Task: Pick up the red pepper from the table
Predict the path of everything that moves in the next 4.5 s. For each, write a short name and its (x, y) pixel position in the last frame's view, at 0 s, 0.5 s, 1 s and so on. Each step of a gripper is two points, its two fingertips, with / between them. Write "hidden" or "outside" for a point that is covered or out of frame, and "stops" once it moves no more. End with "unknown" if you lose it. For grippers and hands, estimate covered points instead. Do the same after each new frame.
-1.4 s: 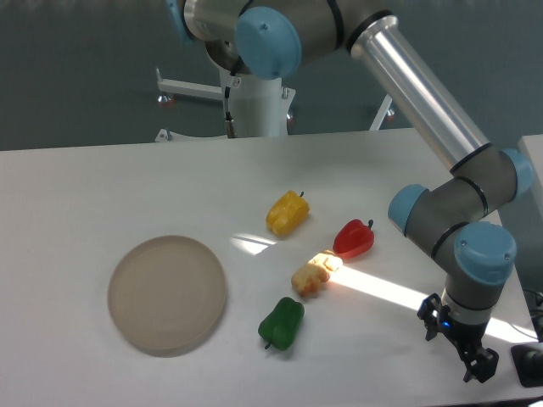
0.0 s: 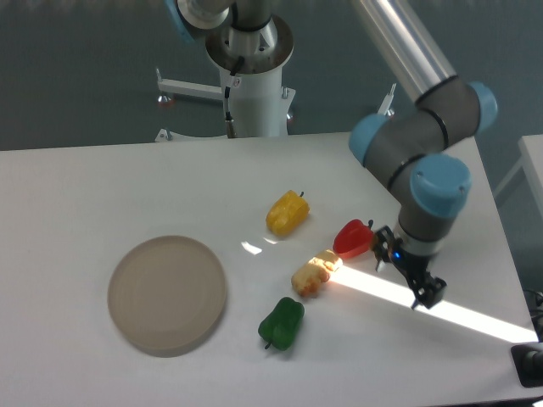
red pepper: (354, 239) (354, 239) (354, 239) (354, 239) (354, 239) (354, 239) (354, 239) (354, 239) (362, 240) (371, 240)
gripper: (413, 299)/(379, 264) (392, 252)/(363, 217) (385, 233)/(358, 200) (383, 235)/(355, 202) (379, 237)/(350, 206) (374, 243)/(346, 212) (368, 250)/(341, 219) (366, 248)/(346, 227) (371, 249)/(355, 232) (397, 251)/(380, 232)

